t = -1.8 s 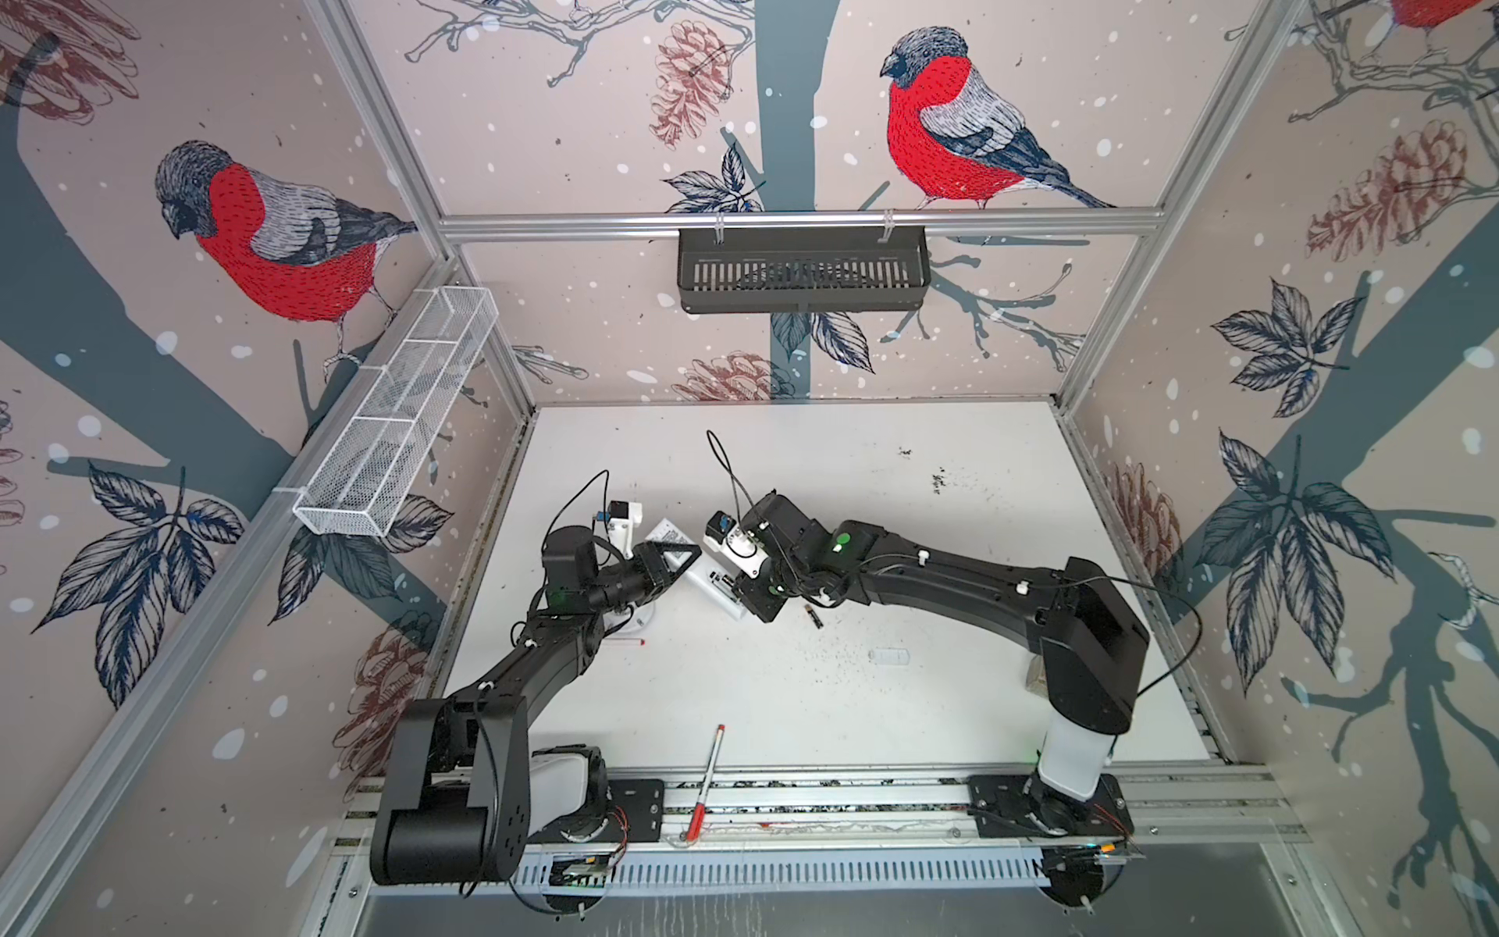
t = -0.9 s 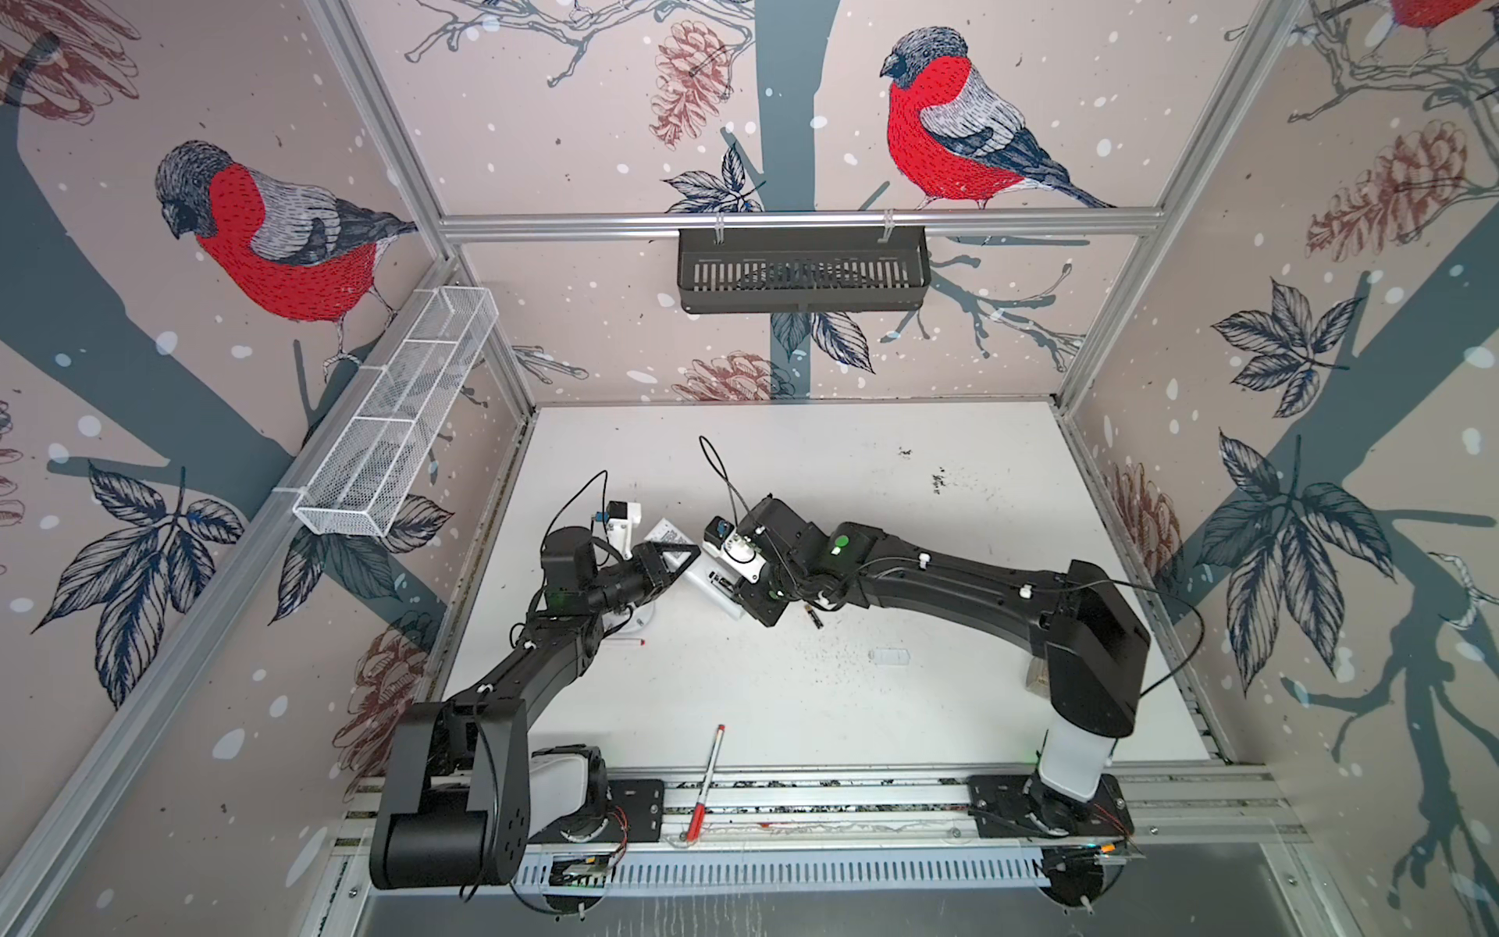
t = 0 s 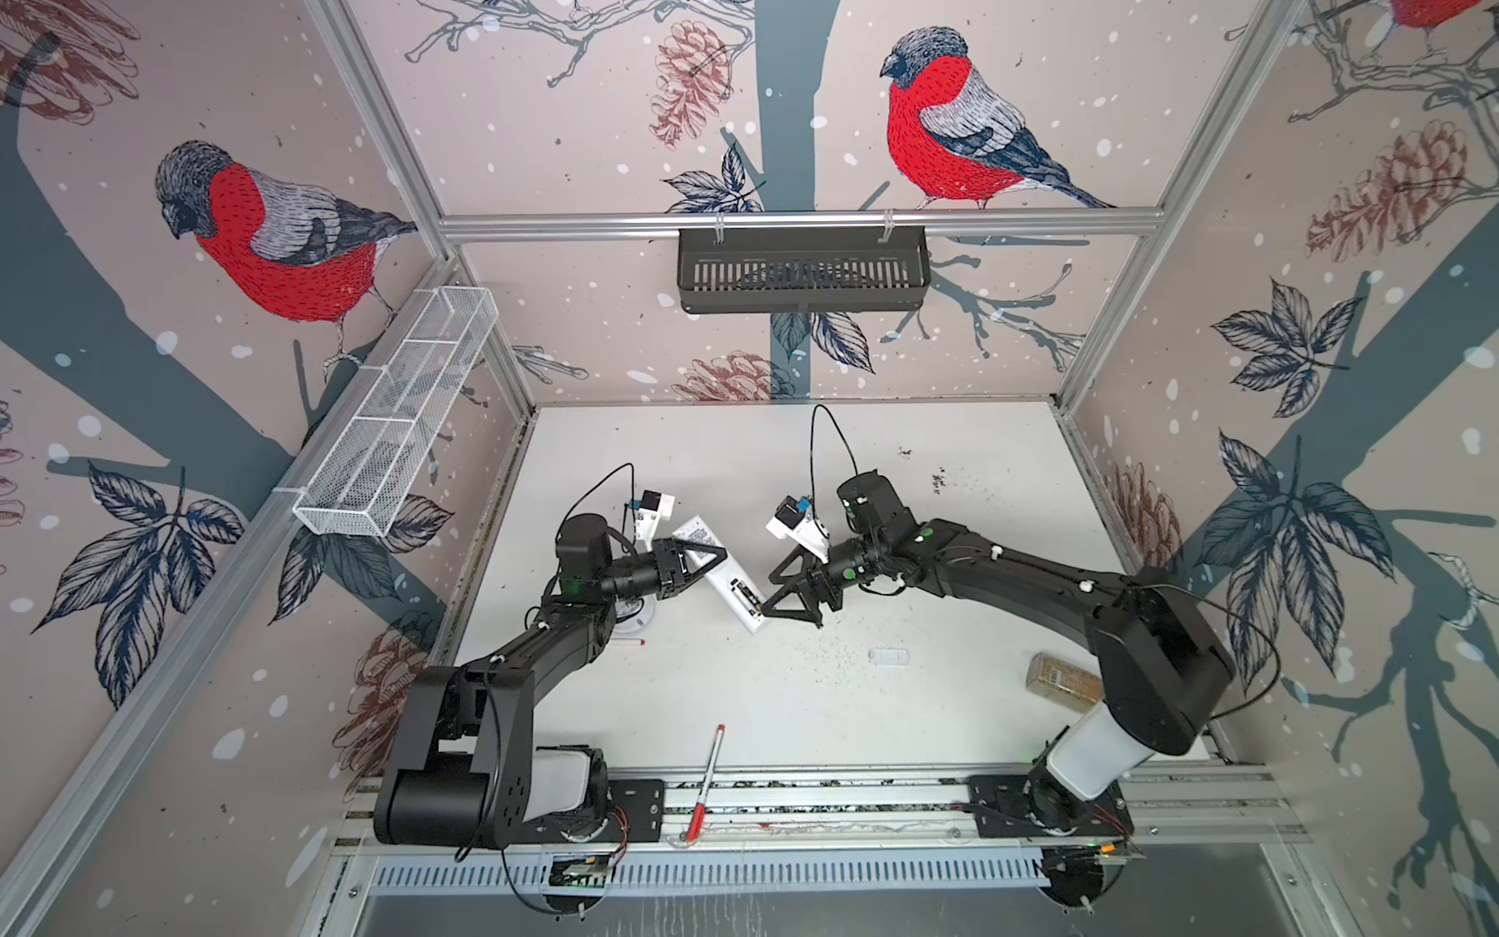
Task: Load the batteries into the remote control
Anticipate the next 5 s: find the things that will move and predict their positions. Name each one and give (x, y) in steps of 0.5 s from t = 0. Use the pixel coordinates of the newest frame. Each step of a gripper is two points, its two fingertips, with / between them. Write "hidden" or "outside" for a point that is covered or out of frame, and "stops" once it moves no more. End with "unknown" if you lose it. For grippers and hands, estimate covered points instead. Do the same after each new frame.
white remote control: (721, 574) (733, 574) (739, 573) (742, 571) (742, 570) (728, 572) (699, 573) (687, 577) (690, 579) (698, 580) (710, 577)
small black battery: (742, 595) (754, 597) (759, 596) (761, 595) (761, 594) (746, 599) (718, 599) (705, 603) (706, 604) (716, 605) (732, 603)
small black battery: (813, 616) (813, 616) (813, 616) (813, 616) (813, 616) (813, 616) (813, 616) (813, 616) hidden hidden (750, 591)
robot's left gripper: (723, 557)/(725, 554) (735, 559)/(736, 556) (743, 559)/(744, 556) (746, 557)/(747, 554) (744, 552)/(746, 550) (735, 556)/(740, 554) (688, 555)/(696, 553) (685, 563)/(693, 561) (686, 564)/(693, 562) (687, 563)/(695, 561) (712, 561)/(716, 559)
robot's right gripper: (765, 612)/(772, 582) (767, 623)/(770, 594) (772, 615)/(772, 590) (772, 604)/(772, 584) (765, 597)/(770, 576) (768, 590)/(782, 560) (783, 569)/(810, 552) (795, 604)/(814, 591) (799, 608)/(805, 604) (789, 593)/(793, 590) (737, 586)/(740, 581)

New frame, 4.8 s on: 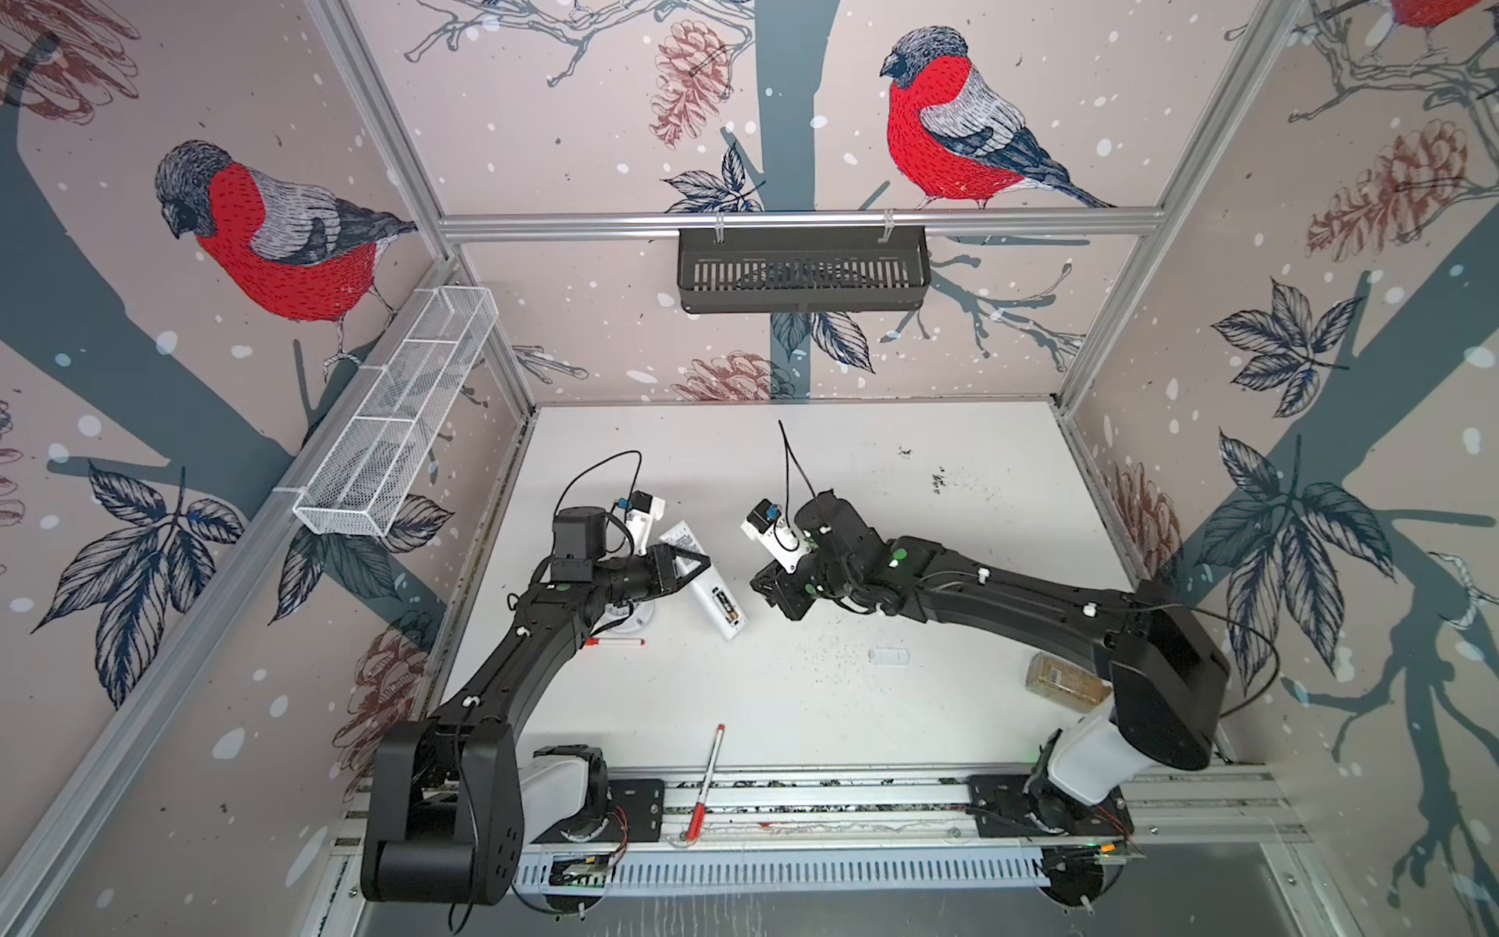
white remote control: (705, 581) (717, 572) (719, 562) (719, 564) (719, 566) (719, 567) (719, 567) (718, 561) (712, 553) (742, 590) (761, 586)
small black battery: (726, 607) (740, 597) (745, 590) (745, 592) (745, 593) (747, 593) (747, 593) (744, 587) (735, 579) (761, 616) (782, 609)
robot's left gripper: (703, 563)/(708, 561) (717, 553)/(719, 551) (720, 544)/(721, 542) (721, 545)/(722, 543) (720, 548)/(722, 547) (722, 548)/(723, 547) (723, 548)/(724, 547) (722, 546)/(723, 545) (711, 535)/(716, 534) (741, 573)/(747, 571) (761, 570)/(767, 568)
robot's right gripper: (753, 585)/(756, 581) (734, 590)/(737, 584) (731, 588)/(734, 581) (735, 591)/(750, 553) (739, 563)/(751, 536) (736, 578)/(743, 564) (735, 587)/(742, 575) (741, 595)/(749, 580) (780, 605)/(813, 586) (837, 632)/(865, 621) (851, 648)/(869, 641)

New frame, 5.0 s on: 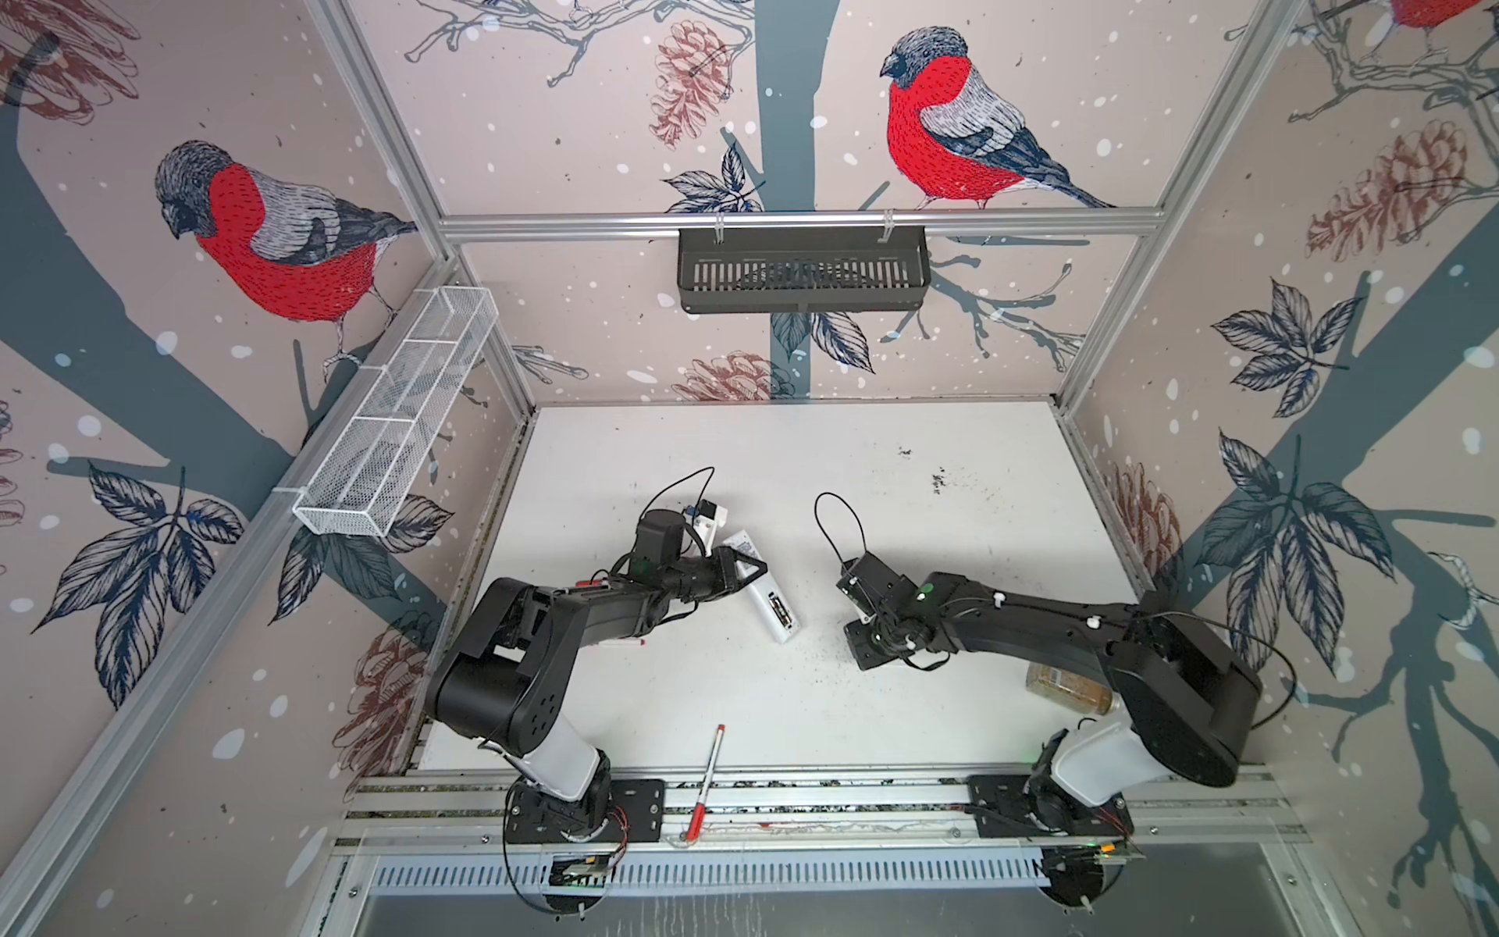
white battery cover: hidden hidden hidden hidden (836, 574) (829, 594) (823, 604) (826, 603) (845, 612) hidden hidden
robot's left gripper: (761, 570)/(767, 568) (762, 566)/(773, 560) (749, 569)/(776, 556) (744, 563)/(774, 558) (784, 570)/(817, 595) (810, 571)/(840, 624) (836, 579)/(851, 621) (842, 590)/(851, 613) (844, 597)/(850, 612) (860, 555)/(869, 562) (844, 554)/(855, 557)
robot's right gripper: (851, 648)/(869, 641) (857, 652)/(867, 649) (856, 648)/(858, 647) (848, 610)/(850, 609) (838, 578)/(839, 578) (836, 599)/(836, 599) (829, 608)/(830, 608) (830, 602)/(830, 602) (851, 577)/(852, 577) (913, 544)/(928, 546) (931, 550)/(950, 551)

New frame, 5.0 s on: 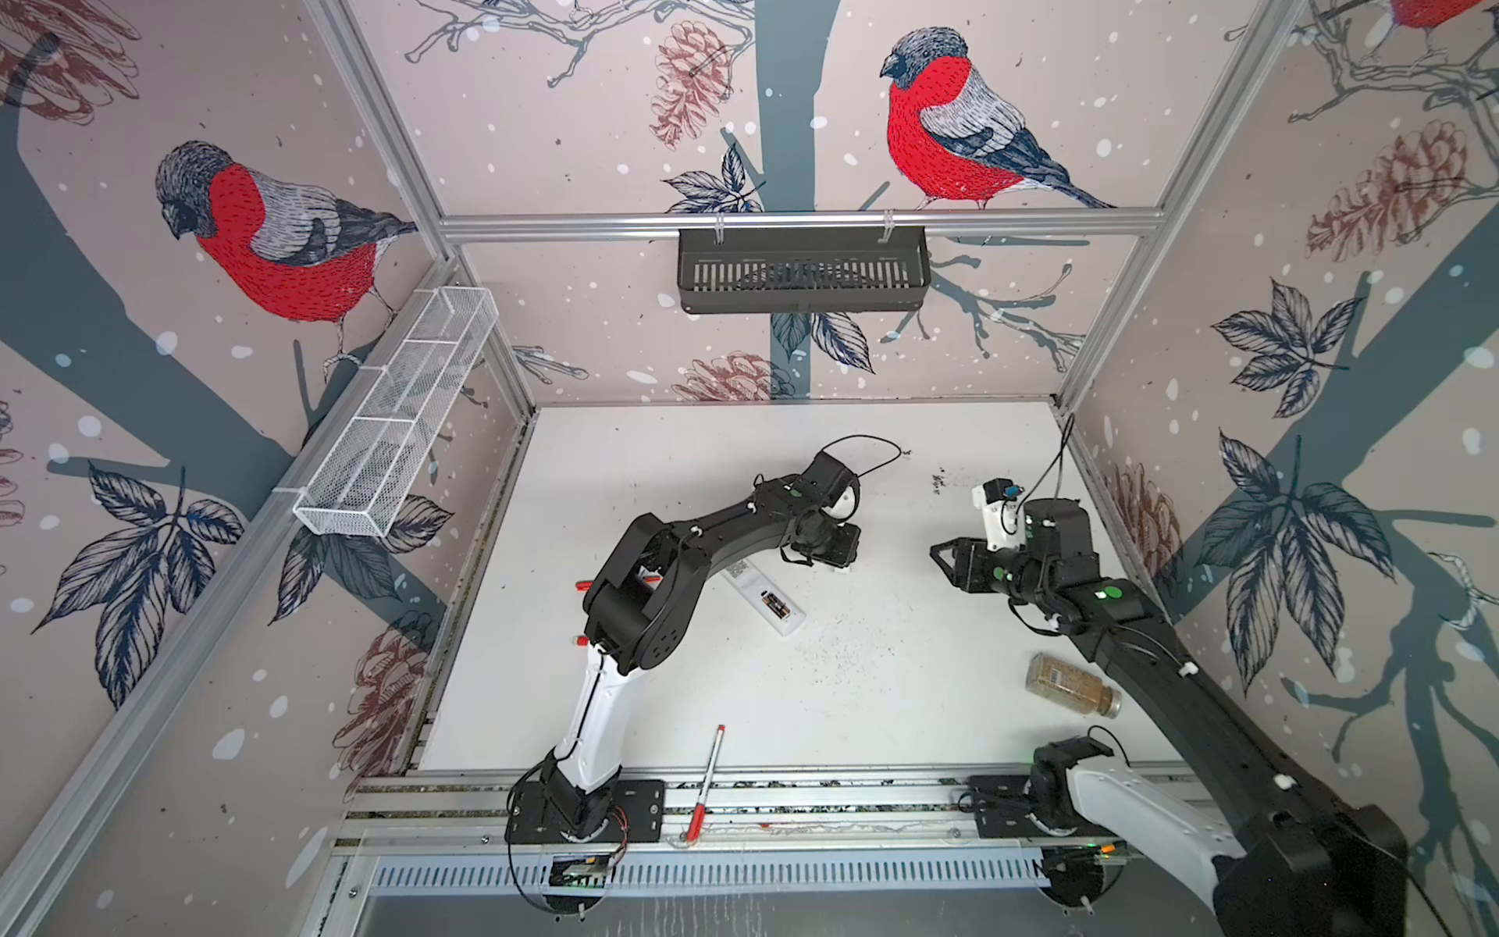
robot's left gripper: (844, 554)/(855, 557) (819, 553)/(845, 559) (772, 537)/(814, 543) (713, 572)/(762, 574) (692, 572)/(743, 573) (690, 572)/(741, 572) (688, 576)/(739, 575) stops
robot's right gripper: (931, 550)/(950, 551) (908, 568)/(933, 566) (859, 581)/(891, 579) (812, 561)/(846, 558) (800, 555)/(823, 549) (804, 557)/(814, 553) (782, 587)/(791, 580) (759, 593)/(767, 585) stops

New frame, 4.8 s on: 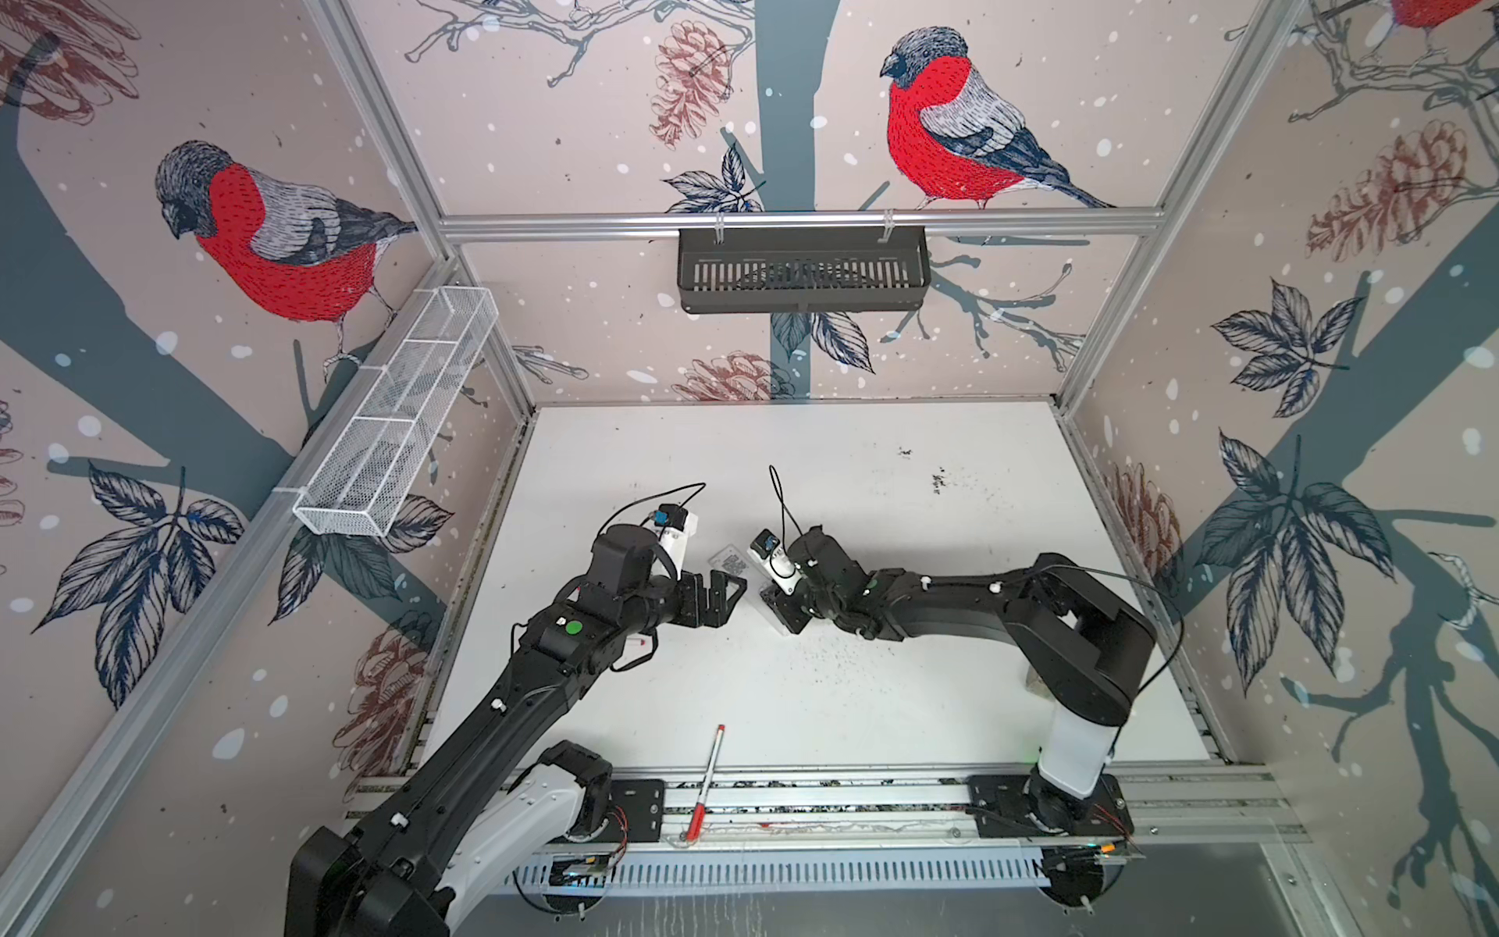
white remote control: (759, 590) (759, 592) (759, 595) (759, 597) (759, 597) (759, 597) (759, 599) (765, 587) (792, 532) (815, 508) (813, 538)
white battery cover: hidden hidden hidden (780, 618) (780, 618) hidden hidden hidden (809, 553) (832, 532) (834, 564)
robot's left gripper: (695, 577)/(744, 584) (695, 577)/(744, 584) (695, 578)/(744, 585) (695, 579)/(744, 585) (694, 577)/(744, 585) (694, 577)/(743, 583) (677, 565)/(729, 571) (676, 556)/(729, 562) (712, 531)/(755, 540) (769, 509)/(797, 536) (807, 509)/(815, 550)
robot's right gripper: (763, 594)/(771, 585) (765, 602)/(772, 592) (767, 604)/(775, 594) (769, 605)/(784, 586) (774, 600)/(777, 596) (774, 607)/(790, 588) (764, 626)/(787, 597) (765, 618)/(781, 600) (797, 563)/(813, 549) (828, 555)/(835, 536) (832, 591)/(827, 567)

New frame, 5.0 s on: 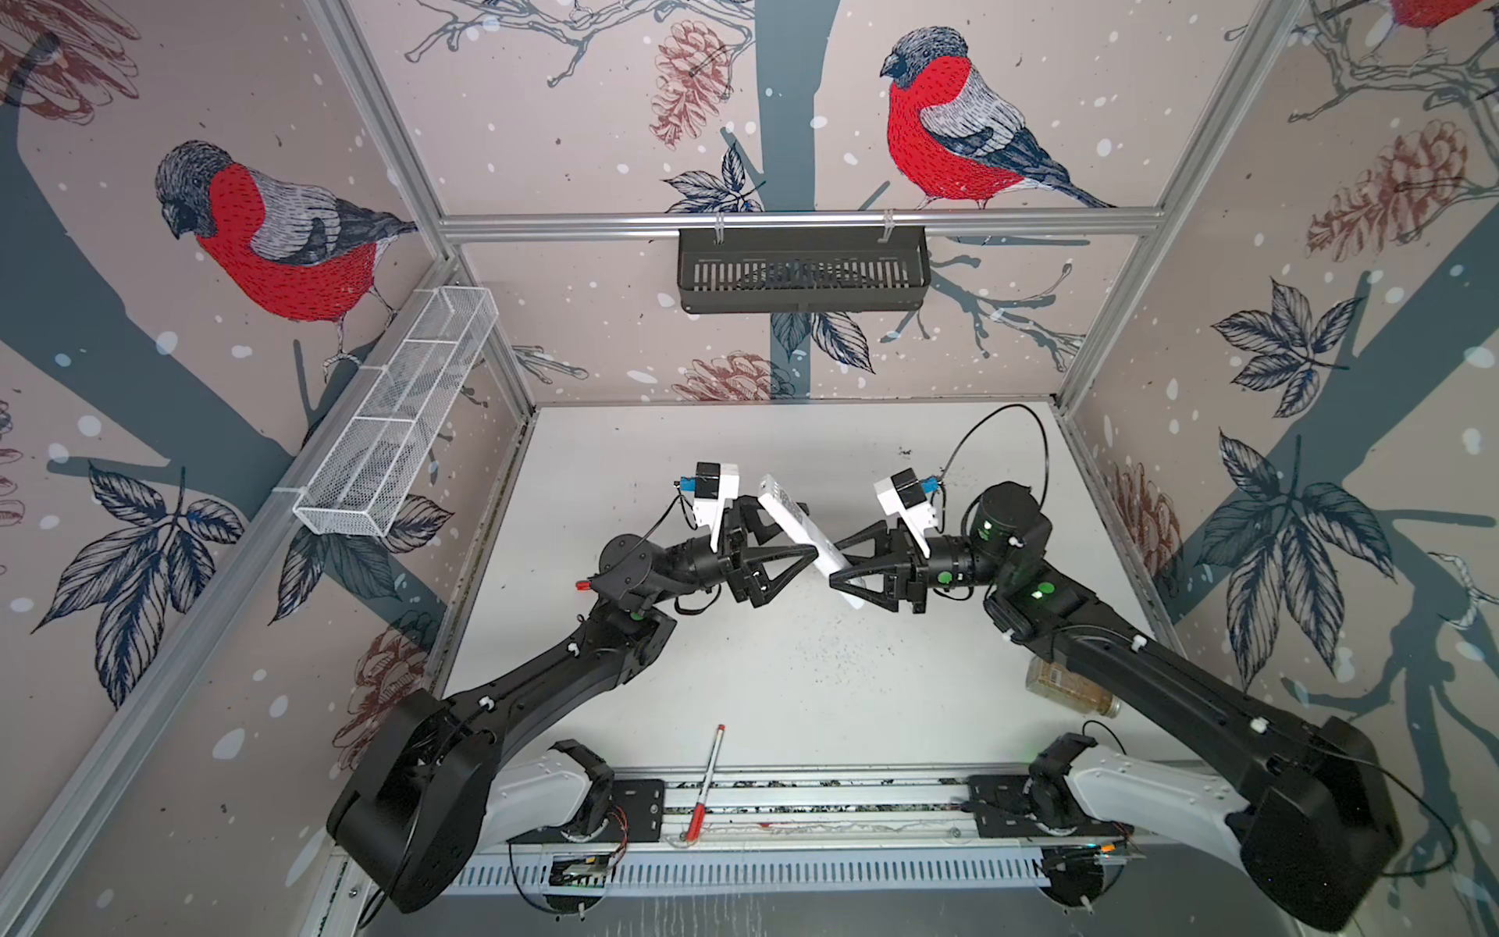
robot's left gripper: (806, 508)/(815, 549) (812, 521)/(813, 545) (796, 493)/(815, 502) (776, 523)/(801, 525) (786, 525)/(810, 527) (783, 520)/(821, 523) (663, 474)/(718, 472) (560, 526)/(618, 512) stops
robot's right gripper: (832, 590)/(828, 565) (829, 595)/(821, 571) (825, 553)/(843, 521) (831, 553)/(865, 527) (829, 569)/(864, 544) (828, 565)/(865, 539) (860, 521)/(911, 502) (957, 506)/(1014, 506) (983, 512)/(1040, 517) stops

